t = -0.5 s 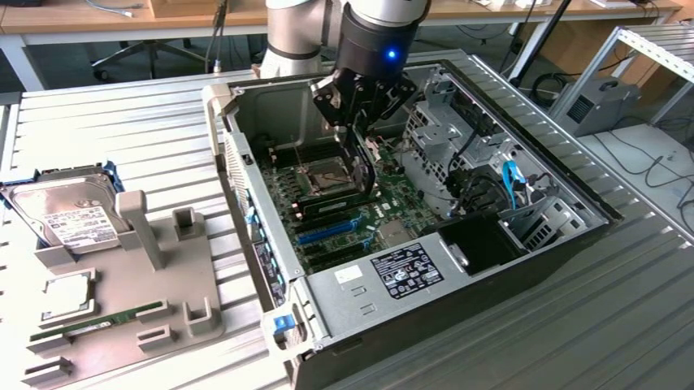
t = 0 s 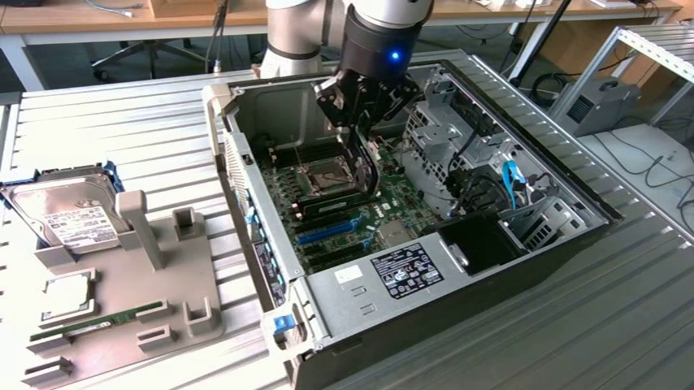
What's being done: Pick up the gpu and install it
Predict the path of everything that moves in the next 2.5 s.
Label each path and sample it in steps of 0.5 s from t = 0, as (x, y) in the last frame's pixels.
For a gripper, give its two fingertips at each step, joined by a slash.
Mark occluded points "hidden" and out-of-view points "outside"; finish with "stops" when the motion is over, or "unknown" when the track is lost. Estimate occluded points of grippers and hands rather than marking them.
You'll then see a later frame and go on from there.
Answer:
black graphics card: (362, 161) (365, 162) (370, 163) (375, 163) stops
gripper: (360, 140)/(349, 142) (363, 140)/(352, 142) (367, 140)/(356, 142) (373, 141)/(362, 142) stops

